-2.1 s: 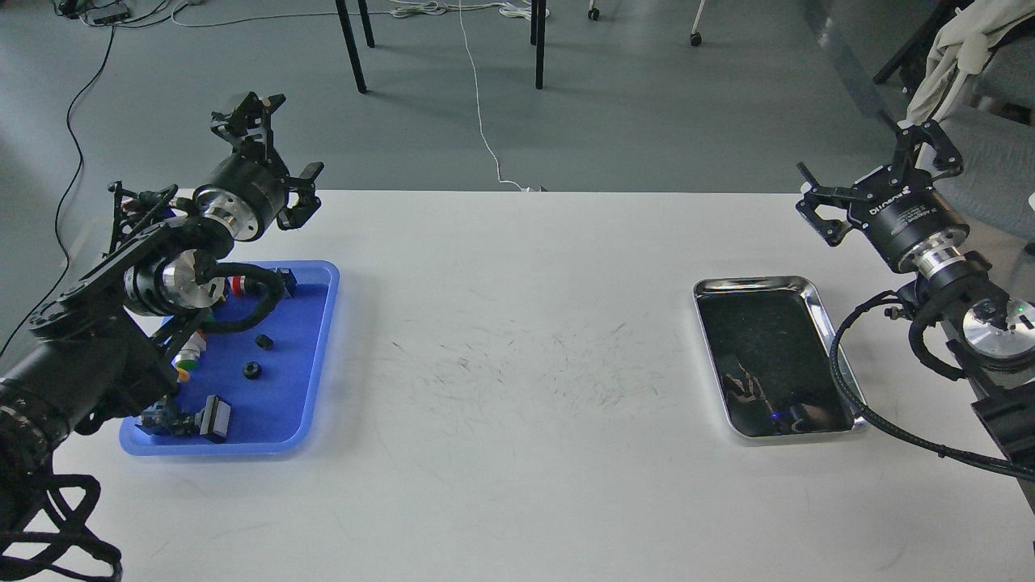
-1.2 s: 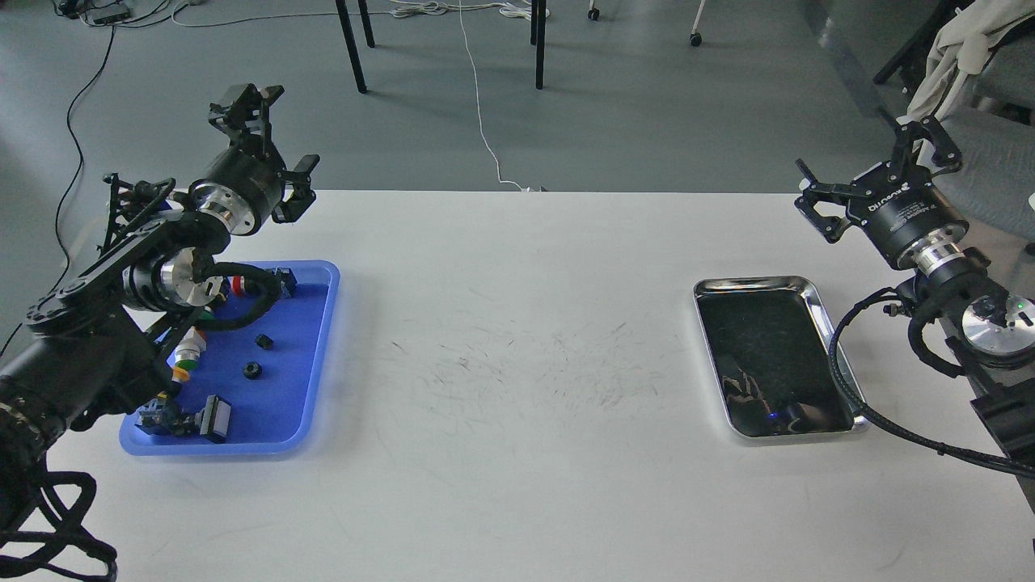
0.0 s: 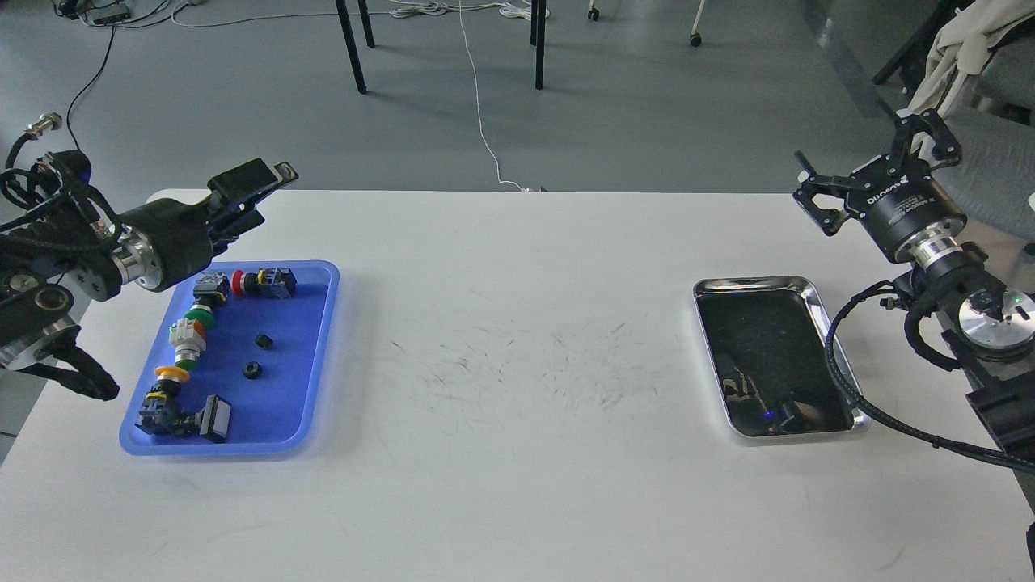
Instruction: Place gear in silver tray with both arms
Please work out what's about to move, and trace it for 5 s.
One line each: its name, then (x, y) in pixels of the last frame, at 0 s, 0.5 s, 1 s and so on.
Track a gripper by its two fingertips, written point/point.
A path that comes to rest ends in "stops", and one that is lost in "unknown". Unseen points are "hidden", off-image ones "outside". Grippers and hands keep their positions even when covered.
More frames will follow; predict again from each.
small black gear: (264, 341) (264, 341) hidden (264, 341) (264, 341) (265, 331) (268, 312) (385, 232) (650, 326) (612, 323) (601, 375)
robot's left gripper: (287, 181)/(255, 219) (293, 303)/(237, 284) (297, 337)/(247, 312) (280, 342)/(236, 322) (281, 347)/(245, 330) (269, 344)/(259, 340) (268, 326)/(261, 323) (405, 234)/(398, 229) (655, 331)/(648, 325) (615, 321)/(608, 317) (605, 378)/(594, 372)
robot's right gripper: (878, 102)/(803, 149) (891, 94)/(814, 140) (893, 95)/(815, 141) (891, 93)/(813, 139) (890, 91)/(812, 137) (890, 90)/(812, 137) (891, 91)/(813, 137) (904, 80)/(826, 130) (903, 79)/(826, 130) (908, 68)/(831, 121) (915, 66)/(837, 119)

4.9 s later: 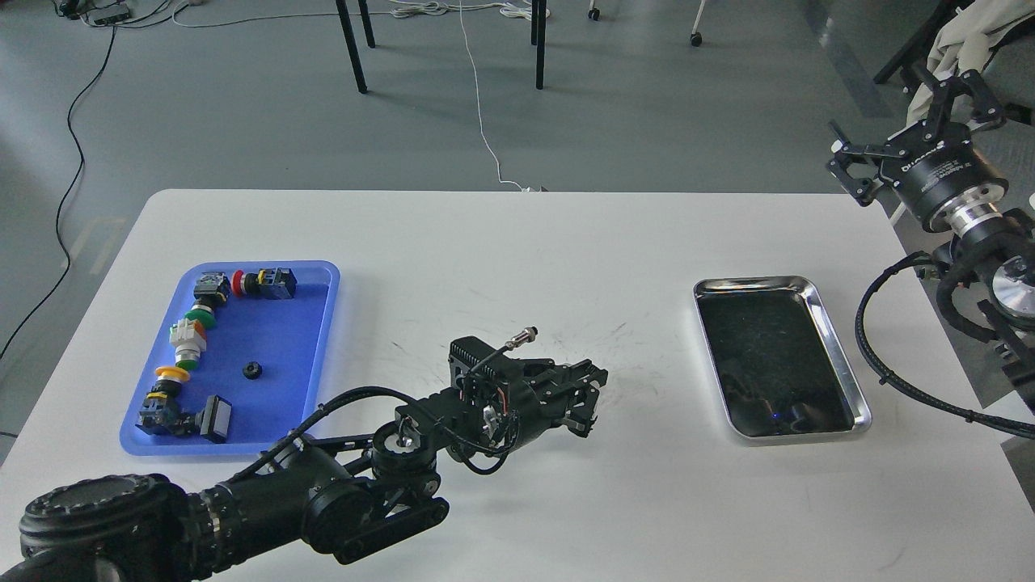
robot's left gripper: (604, 376)/(595, 371) (619, 388)/(577, 363) (626, 380)/(574, 354) (576, 185)/(530, 208) (347, 86)/(356, 152) (301, 118)/(317, 184) (297, 115)/(315, 180) (299, 125)/(317, 189) stops
robot's right gripper: (915, 66)/(836, 119) (915, 66)/(836, 119) (913, 66)/(834, 119) (877, 60)/(804, 120) (679, 39)/(677, 119) (557, 264)/(620, 269) (547, 343)/(608, 336) (575, 356)/(628, 350) (574, 364)/(625, 356) (588, 367)/(623, 360) (603, 363)/(614, 360)

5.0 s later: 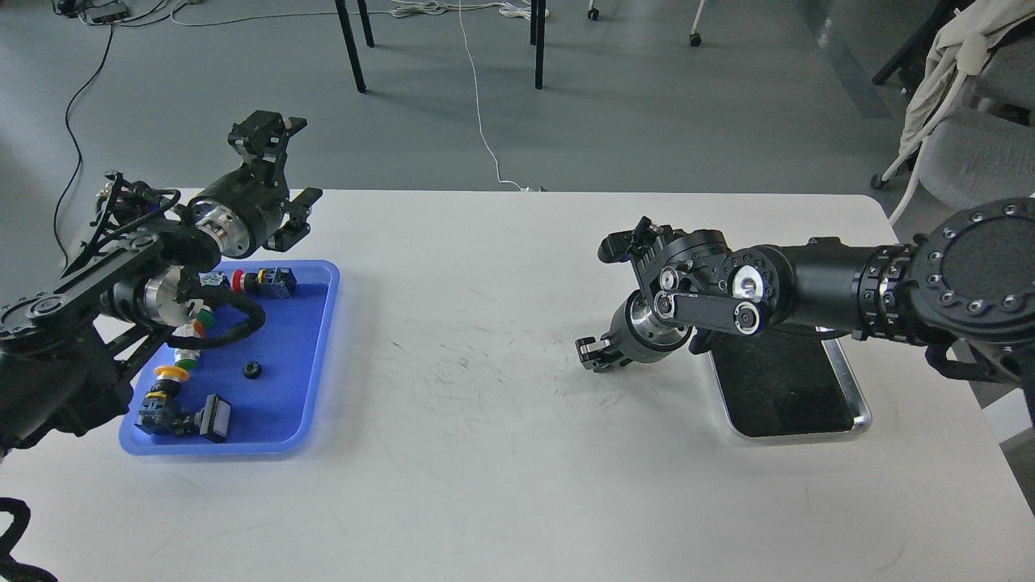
small black gear: (598, 360) (595, 357) hidden hidden hidden hidden (746, 333) stops
robot's left gripper: (295, 124)/(313, 188) (295, 125)/(313, 189) (299, 127)/(316, 191) (309, 130)/(325, 193) (306, 131)/(322, 194) (305, 131)/(321, 194) (294, 125)/(310, 189) (191, 154)/(187, 218) (263, 330)/(211, 323) (277, 372)/(228, 348) (277, 381)/(238, 361)
robot's right gripper: (603, 363)/(614, 361) (605, 358)/(606, 358) (707, 267)/(708, 267) (773, 323)/(774, 323) (736, 337)/(761, 342) (720, 299)/(770, 311) (698, 53)/(715, 118) (861, 90)/(794, 143) (823, 150)/(760, 197) (807, 159)/(749, 210) (807, 157)/(751, 210)

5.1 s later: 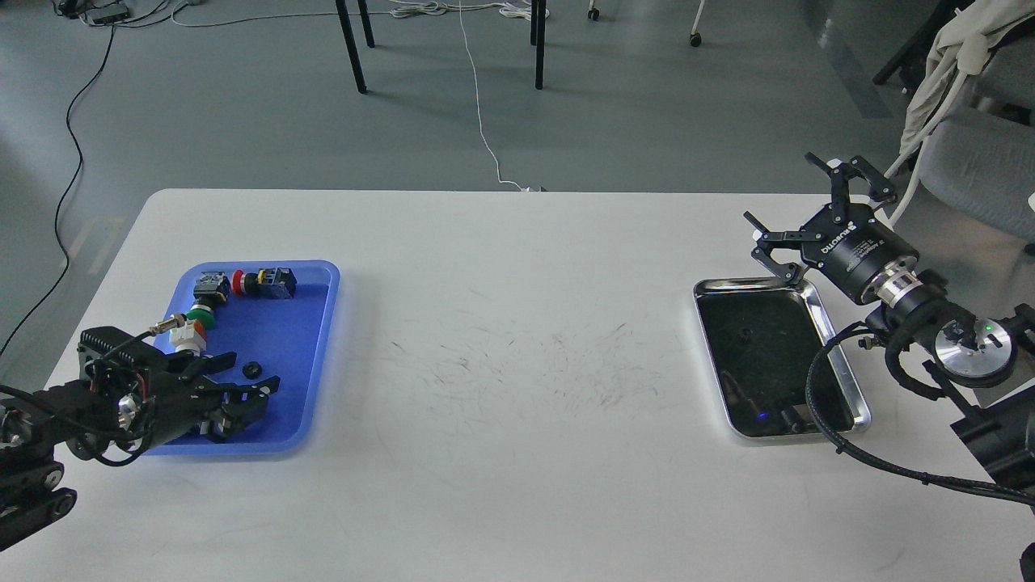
small black gear: (252, 370) (256, 369) (264, 330) (482, 222) (580, 302) (598, 368) (601, 380) (600, 388) stops
robot's left gripper: (274, 379)/(243, 363) (258, 375)/(251, 371) (267, 331)/(262, 329) (513, 233)/(508, 230) (604, 346)/(600, 343) (603, 374)/(597, 370) (622, 395)/(591, 374) (628, 322)/(575, 305) (411, 122)/(394, 175) (286, 99)/(307, 166) (277, 94)/(299, 161)
robot's right gripper: (806, 158)/(750, 210) (809, 156)/(752, 210) (808, 153)/(752, 206) (861, 141)/(799, 193) (881, 147)/(816, 195) (878, 146)/(813, 194) (873, 146)/(809, 195) (829, 104)/(769, 163) (603, 131)/(620, 198) (535, 349)/(596, 335) (564, 388)/(620, 372)

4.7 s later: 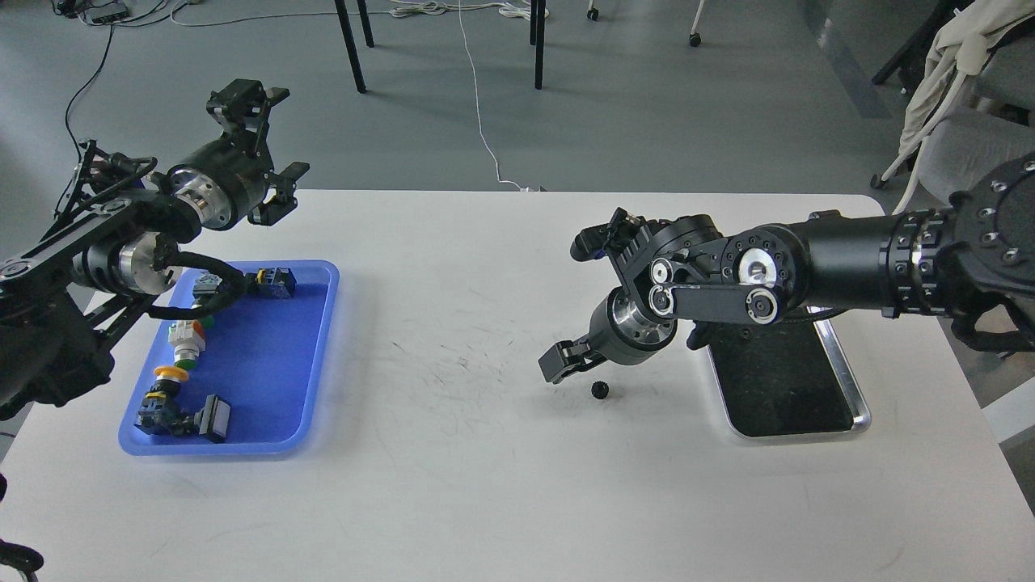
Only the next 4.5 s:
small black gear: (600, 390) (600, 390) (600, 390) (600, 390) (600, 390) hidden hidden hidden hidden (760, 365)
robot's left gripper: (278, 95)/(300, 162) (274, 95)/(295, 162) (271, 95)/(293, 162) (270, 95)/(292, 162) (271, 94)/(293, 161) (274, 96)/(296, 163) (283, 96)/(303, 162) (287, 95)/(305, 162) (283, 100)/(302, 166) (309, 101)/(329, 166)
robot's right gripper: (554, 374)/(612, 355) (565, 392)/(618, 378) (577, 393)/(619, 379) (584, 395)/(619, 383) (602, 388)/(605, 386) (640, 298)/(642, 297) (777, 353)/(778, 353) (750, 362)/(775, 364) (715, 294)/(773, 309) (870, 22)/(820, 96)

